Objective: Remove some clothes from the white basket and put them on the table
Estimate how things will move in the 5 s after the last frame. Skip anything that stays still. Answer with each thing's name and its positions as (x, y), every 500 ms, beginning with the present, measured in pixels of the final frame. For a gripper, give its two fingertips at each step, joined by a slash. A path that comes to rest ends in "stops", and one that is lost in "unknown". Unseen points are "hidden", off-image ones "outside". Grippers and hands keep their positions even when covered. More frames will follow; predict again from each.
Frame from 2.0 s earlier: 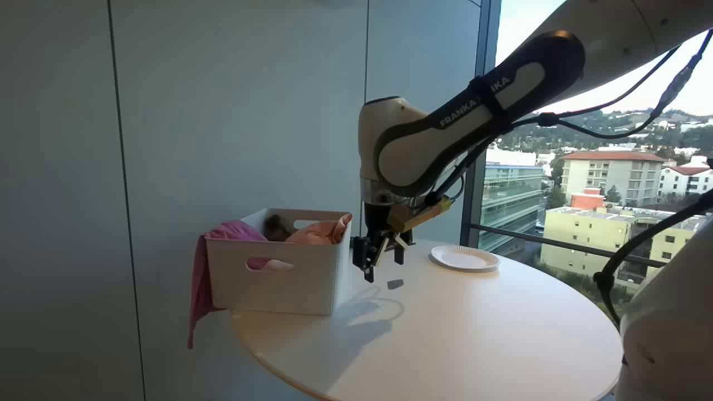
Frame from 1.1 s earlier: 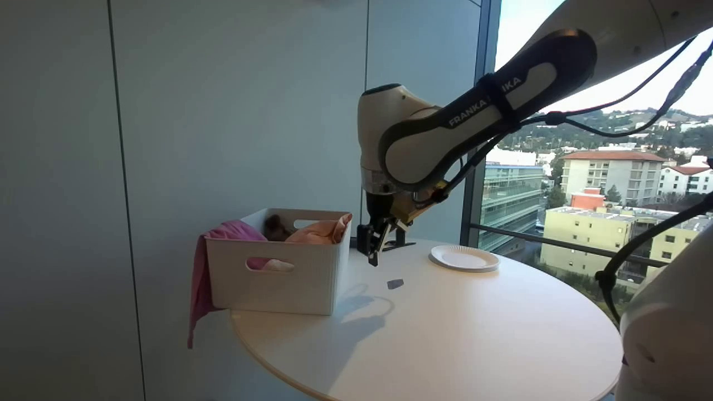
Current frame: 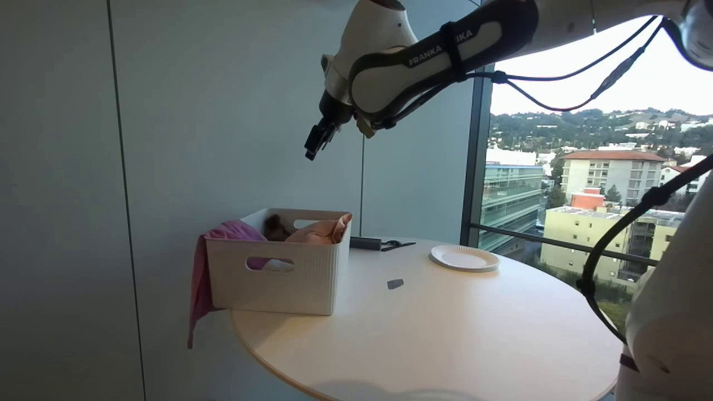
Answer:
pink cloth: (230, 258) (230, 258) (230, 258) (230, 258) (230, 258) (230, 258) (235, 249) (244, 232) (238, 248) stops
gripper: (326, 140)/(310, 157) (261, 165)/(247, 176) (262, 203)/(254, 207) (257, 216)/(252, 218) (250, 224)/(241, 230) (248, 232)/(238, 237) (248, 228)/(246, 230) (243, 193)/(241, 194) (259, 137)/(258, 138) (277, 174)/(270, 179) (281, 204)/(267, 213)

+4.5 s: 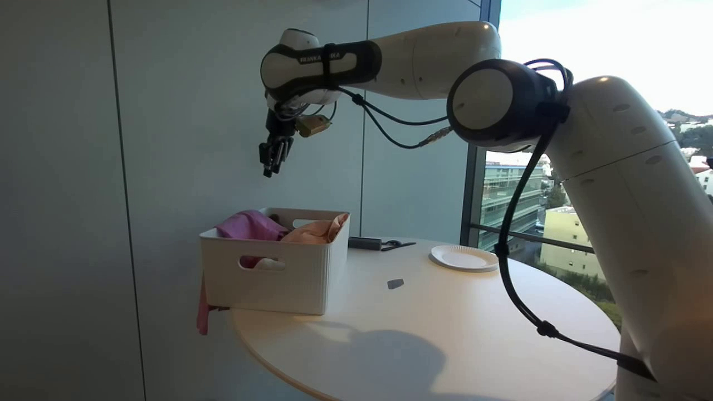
pink cloth: (238, 248) (238, 248) (238, 248) (238, 248) (238, 248) (238, 250) (238, 251) (239, 248) (242, 241) (271, 202) (299, 163)
gripper: (276, 171)/(269, 175) (282, 203)/(268, 212) (273, 218)/(260, 226) (268, 224)/(257, 233) (256, 218)/(244, 227) (261, 231)/(251, 238) (258, 236)/(255, 238) (257, 236)/(256, 237) (258, 209)/(257, 210) (275, 145)/(274, 145) (313, 112)/(312, 113)

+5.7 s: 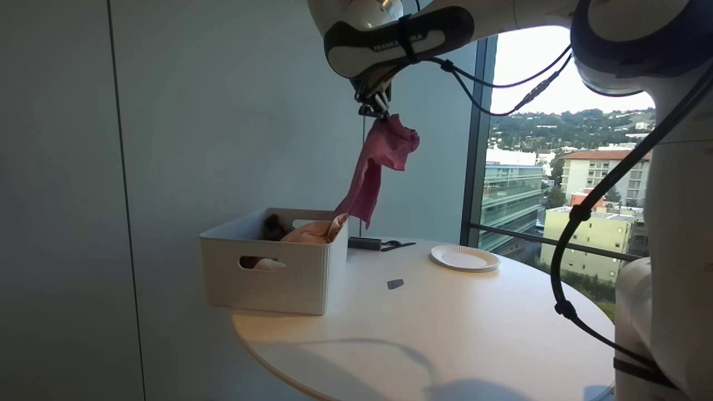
pink cloth: (377, 166) (444, 195) (520, 267) (484, 291) (476, 304) (468, 318) (469, 320) (461, 317) stops
gripper: (387, 118)/(387, 119) (466, 121)/(465, 123) (510, 180)/(510, 182) (450, 218)/(449, 220) (416, 251)/(415, 251) (453, 281)/(452, 282) (471, 291)/(457, 300) (465, 231)/(440, 254) (428, 188)/(406, 211) (366, 168)/(349, 190) (320, 182)/(305, 199)

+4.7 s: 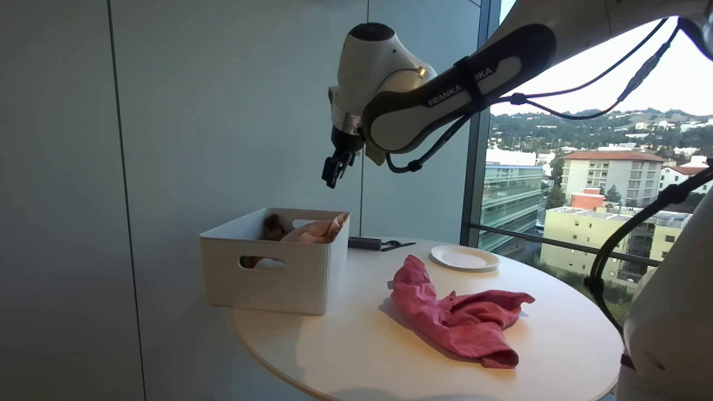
peach cloth: (305, 243) (305, 243) (305, 243) (305, 243) (305, 242) (305, 242) (310, 231) (335, 205) (365, 190) (419, 199) (469, 230)
gripper: (347, 164)/(331, 185) (311, 199)/(296, 214) (341, 213)/(331, 228) (342, 222)/(332, 233) (341, 230)/(334, 236) (337, 231)/(336, 232) (334, 199)/(332, 200) (358, 153)/(357, 154) (414, 129)/(412, 131) (487, 114)/(484, 117) (549, 104)/(545, 106)

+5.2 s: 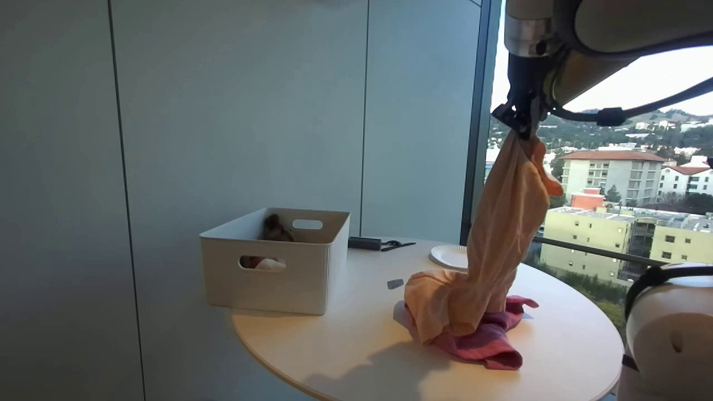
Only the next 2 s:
peach cloth: (488, 247) (455, 281) (448, 294) (442, 303) (435, 304)
gripper: (528, 131)/(524, 133) (445, 199)/(442, 200) (409, 248)/(406, 249) (413, 253)/(403, 257) (434, 198)/(409, 209)

